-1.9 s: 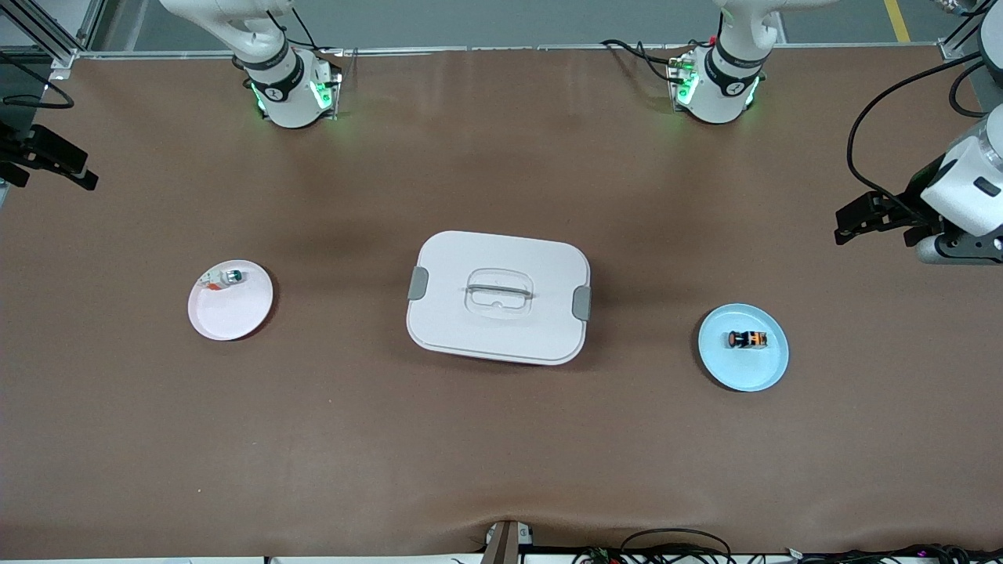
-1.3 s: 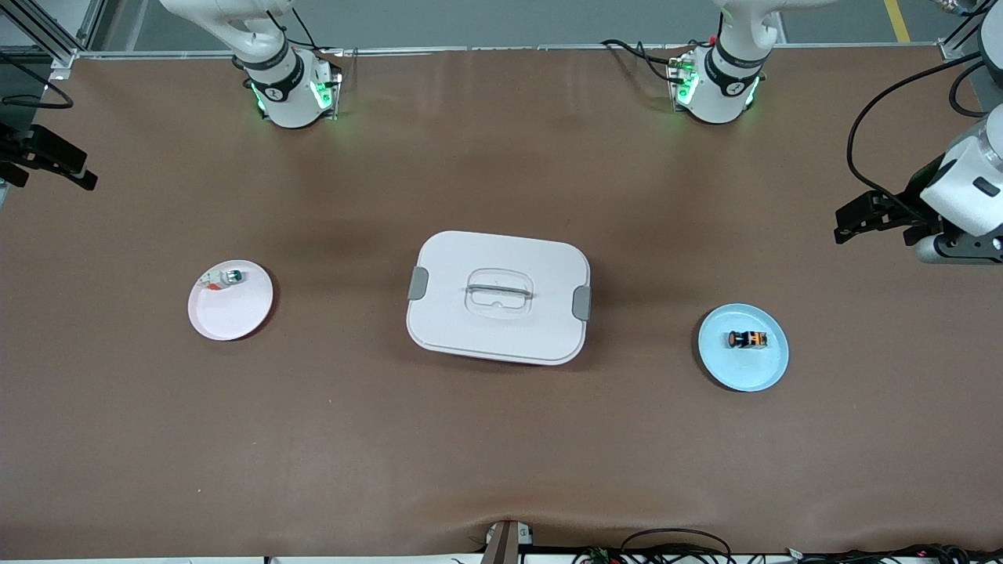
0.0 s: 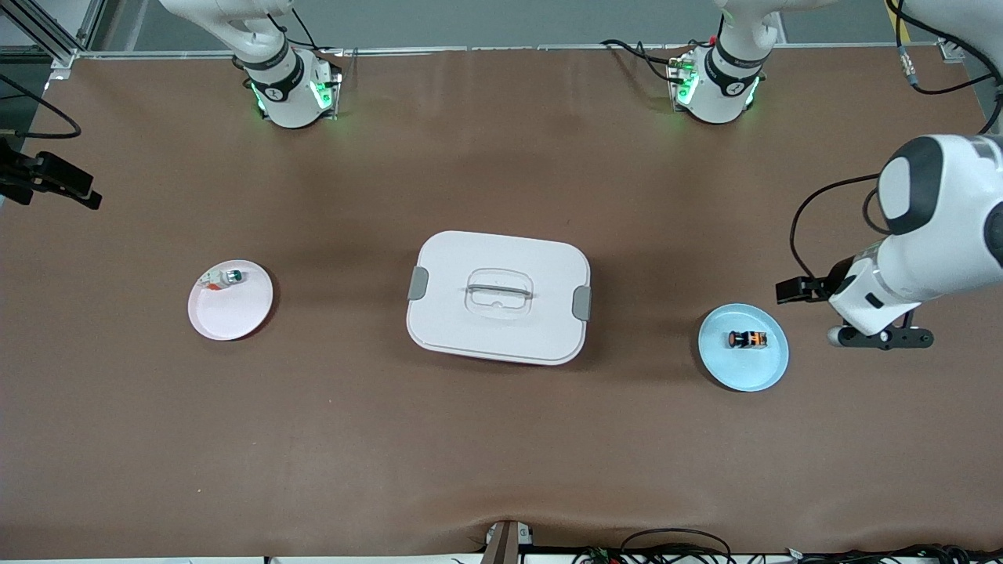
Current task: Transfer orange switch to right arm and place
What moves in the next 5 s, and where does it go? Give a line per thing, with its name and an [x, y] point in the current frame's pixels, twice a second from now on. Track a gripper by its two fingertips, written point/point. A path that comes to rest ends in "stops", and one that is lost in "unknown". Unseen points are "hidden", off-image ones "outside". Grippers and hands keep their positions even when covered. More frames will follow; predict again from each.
orange and black switch: [748, 340] [748, 340] [748, 340] [748, 340] [748, 340] [748, 340] [748, 340] [748, 340] [752, 331] [759, 319] [766, 306]
robot's left gripper: [780, 299]/[832, 300] [754, 316]/[801, 318] [737, 330]/[781, 333] [734, 330]/[777, 335] [730, 331]/[772, 336] [730, 337]/[771, 341] [729, 338]/[770, 341] [731, 339]/[767, 342] [733, 340]/[764, 342] [741, 345]/[773, 345] [758, 315]/[794, 314]
robot's right gripper: [32, 199]/[96, 203] [31, 200]/[96, 204] [32, 200]/[98, 204] [24, 195]/[91, 199] [39, 188]/[101, 198] [32, 183]/[95, 194] stops

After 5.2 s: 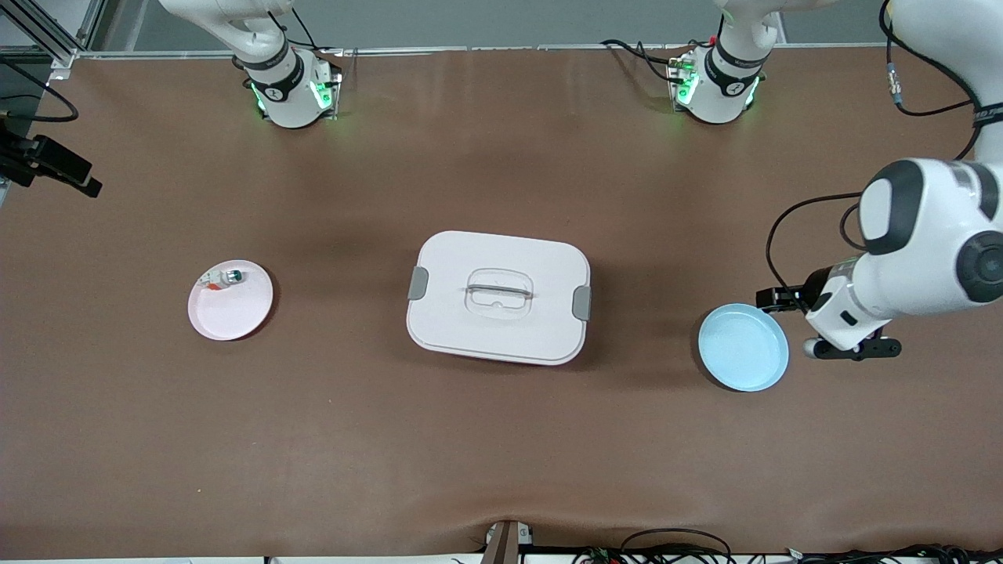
orange and black switch: [768, 302] [731, 265] [656, 235] [547, 219] [451, 229] [424, 238] [418, 237] stops
robot's left gripper: [760, 304]/[796, 303] [730, 271]/[766, 265] [648, 227]/[684, 217] [537, 223]/[571, 209] [439, 236]/[460, 209] [414, 258]/[421, 223] [408, 264]/[412, 228] stops
robot's right gripper: [34, 181]/[96, 191] [36, 183]/[100, 190] [33, 184]/[98, 189] [21, 184]/[88, 189] [46, 189]/[108, 190] [139, 221]/[189, 213] [217, 232]/[256, 219] [297, 233]/[332, 217] [332, 234]/[367, 216] [360, 237]/[394, 220] [395, 244]/[430, 229]

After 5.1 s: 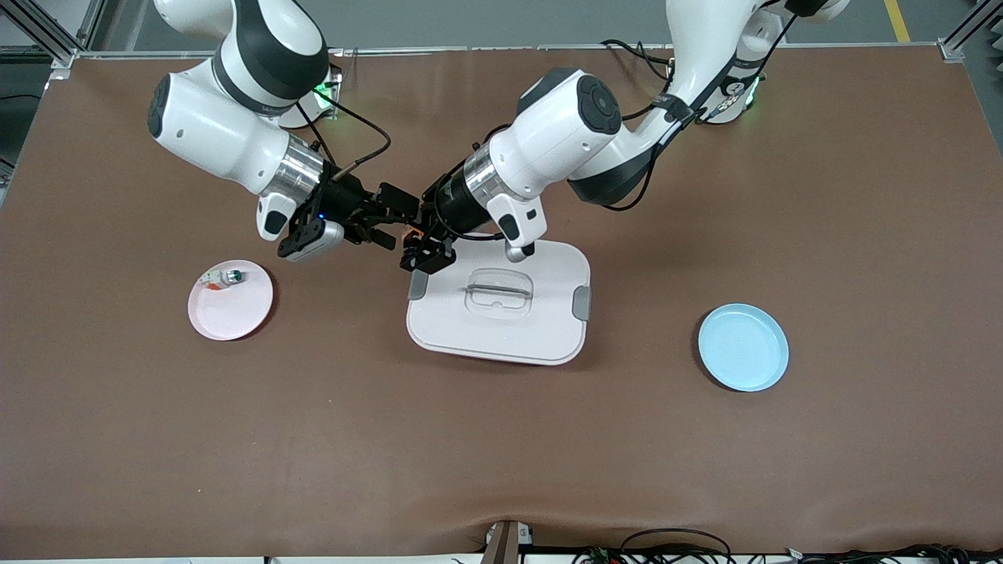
orange and black switch: [412, 235] [412, 235] [412, 235] [411, 237] [397, 253] [335, 277] [279, 283] [254, 293] [244, 302] stops
robot's left gripper: [404, 266]/[408, 230] [404, 266]/[408, 230] [405, 267]/[408, 231] [405, 267]/[409, 231] [411, 276]/[417, 229] [448, 266]/[469, 223] [531, 237]/[571, 206] [647, 239]/[695, 220] [753, 252]/[809, 246] [810, 270]/[869, 261] [857, 293]/[913, 280]
robot's right gripper: [396, 244]/[431, 229] [396, 245]/[431, 230] [414, 243]/[430, 234] [414, 243]/[430, 234] [401, 253]/[416, 239] [321, 276]/[337, 260] [266, 289]/[277, 271] [224, 298]/[234, 280] [223, 313]/[231, 296] stops

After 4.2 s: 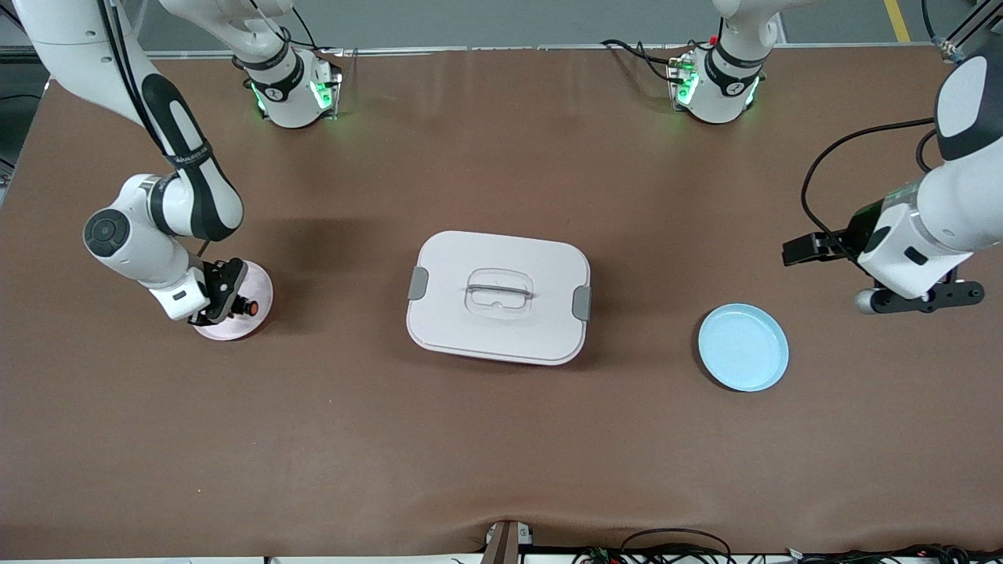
robot's left gripper: [786, 259]/[844, 254] [829, 286]/[887, 276] [879, 292]/[935, 279] [878, 280]/[937, 267] [868, 271]/[929, 257] [856, 267]/[917, 254] [854, 256]/[913, 244] [867, 243]/[930, 232] [869, 228]/[936, 222] stops
robot's right gripper: [227, 315]/[234, 299] [221, 316]/[228, 299] [224, 313]/[230, 297] [219, 317]/[228, 293] [206, 317]/[220, 278] [198, 299]/[220, 261] [177, 267]/[210, 235] [136, 236]/[183, 215] [132, 234]/[185, 221] [97, 239]/[156, 229] [32, 227]/[100, 221]

